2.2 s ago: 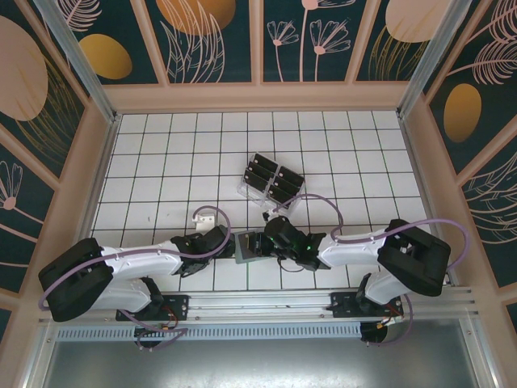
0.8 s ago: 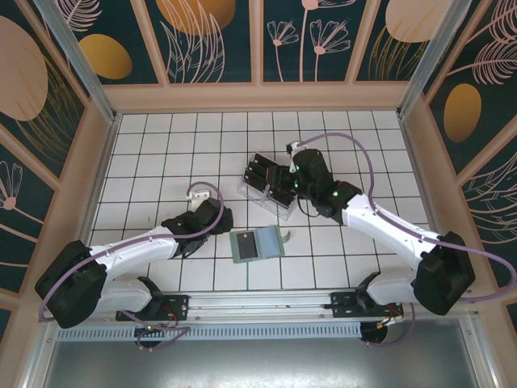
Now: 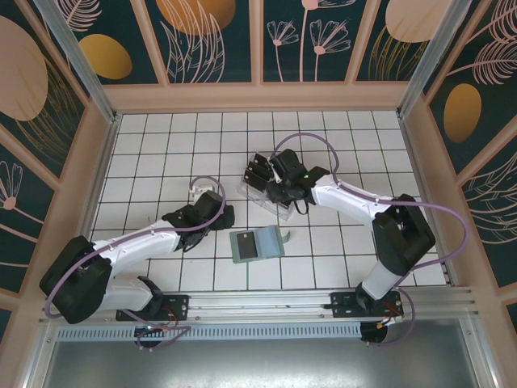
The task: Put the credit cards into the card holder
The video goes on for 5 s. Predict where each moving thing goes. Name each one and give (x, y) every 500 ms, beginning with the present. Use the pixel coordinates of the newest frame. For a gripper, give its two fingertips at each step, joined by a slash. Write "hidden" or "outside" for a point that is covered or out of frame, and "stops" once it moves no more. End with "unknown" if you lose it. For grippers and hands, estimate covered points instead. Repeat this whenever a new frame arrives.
robot's left gripper: (199, 213)/(227, 211) (199, 213)/(227, 211) (199, 213)/(227, 211) (199, 213)/(227, 211) (199, 213)/(227, 212) (200, 212)/(228, 211) (199, 219)/(226, 218) (210, 237)/(237, 239) stops
robot's right gripper: (273, 191)/(283, 187) (274, 194)/(282, 189) (275, 193)/(279, 191) (275, 194)/(276, 193) (275, 193)/(275, 192) (273, 191)/(281, 186) (259, 224)/(269, 219) (259, 234)/(269, 230) (266, 240)/(277, 236) (262, 241)/(273, 238) (255, 242)/(265, 241)

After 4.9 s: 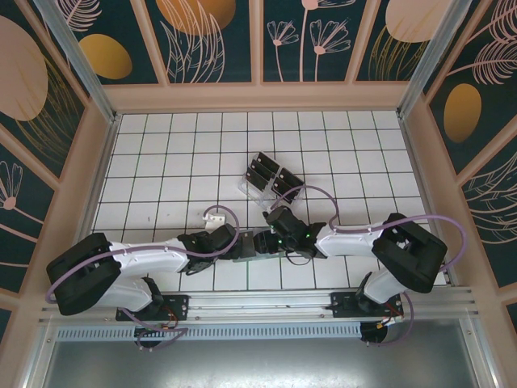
robot's left gripper: (207, 239)/(235, 241) (207, 239)/(235, 241) (206, 239)/(234, 240) (204, 238)/(231, 237) (197, 237)/(224, 233) stops
robot's right gripper: (256, 242)/(267, 240) (252, 242)/(262, 241) (248, 239)/(257, 239) (244, 236)/(252, 237) (233, 236)/(241, 237) (250, 178)/(260, 177) (267, 202)/(276, 197) (271, 201)/(278, 195) (274, 198)/(276, 196) (275, 196)/(275, 196) (271, 187)/(271, 187)

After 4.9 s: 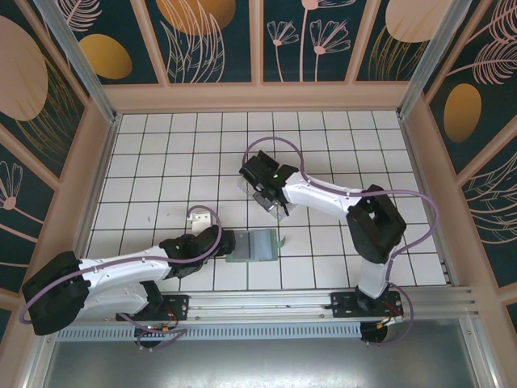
black credit card: hidden (259, 200) (268, 229) (264, 234) (261, 237) (259, 239) (257, 240) (256, 242) (255, 244) (253, 245) (248, 246)
robot's right gripper: (273, 192)/(273, 192) (262, 188)/(262, 188) (274, 230)/(274, 230) (270, 232)/(270, 232) (267, 235)/(267, 235) (265, 237)/(265, 237) (263, 237)/(263, 237) (261, 238)/(261, 238) (261, 241)/(261, 241) (259, 243)/(260, 243) (255, 243)/(255, 243)

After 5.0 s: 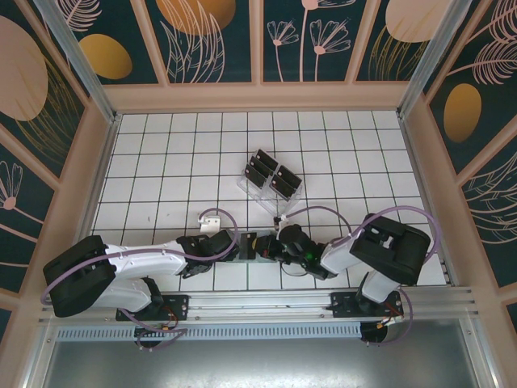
robot's left gripper: (200, 241)/(229, 242) (201, 240)/(229, 241) (197, 238)/(226, 237) (191, 246)/(220, 245) (191, 247)/(220, 246) (191, 247)/(220, 246) (193, 244)/(222, 242) (209, 234)/(236, 232) (219, 230)/(245, 228) (222, 231)/(247, 229) (223, 234)/(248, 232)
robot's right gripper: (255, 243)/(255, 243) (247, 243)/(253, 244) (250, 239)/(257, 240) (251, 242)/(255, 243) (248, 242)/(251, 242) (245, 242)/(248, 242) (242, 231)/(249, 232) (276, 236)/(288, 238) (276, 241)/(289, 242) (280, 238)/(283, 239) (281, 239)/(281, 239)

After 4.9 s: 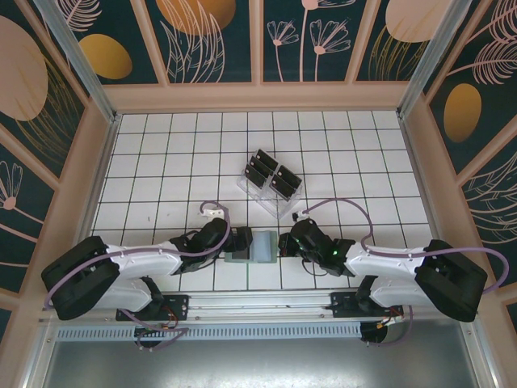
green card holder wallet: (250, 247) (251, 247) (254, 246) (263, 245) stops
robot's left gripper: (223, 234)/(248, 232) (224, 234)/(249, 232) (229, 232)/(253, 231) (252, 224)/(274, 224) (268, 232)/(291, 232) (269, 229)/(292, 229) (234, 214)/(259, 210) (214, 228)/(242, 226) (216, 231)/(244, 232) (223, 233)/(250, 237) (223, 237)/(250, 240)
robot's right gripper: (281, 239)/(281, 239) (279, 240)/(279, 240) (279, 240)/(279, 240) (281, 237)/(281, 237) (293, 237)/(299, 239) (294, 240)/(299, 242) (266, 246)/(266, 246) (269, 243)/(269, 243) (267, 246)/(267, 246) (265, 245)/(265, 245) (267, 237)/(268, 237)

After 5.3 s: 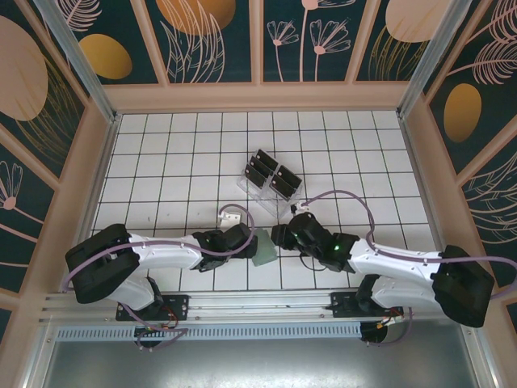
robot's right gripper: (274, 231)/(283, 231) (276, 232)/(283, 232) (279, 232)/(280, 232) (271, 232)/(272, 232) (265, 238)/(265, 238) (262, 240)/(262, 240) (261, 240)/(262, 240) (261, 239)/(261, 239) (260, 239)/(260, 239) (259, 240)/(259, 240) (258, 243)/(258, 243)

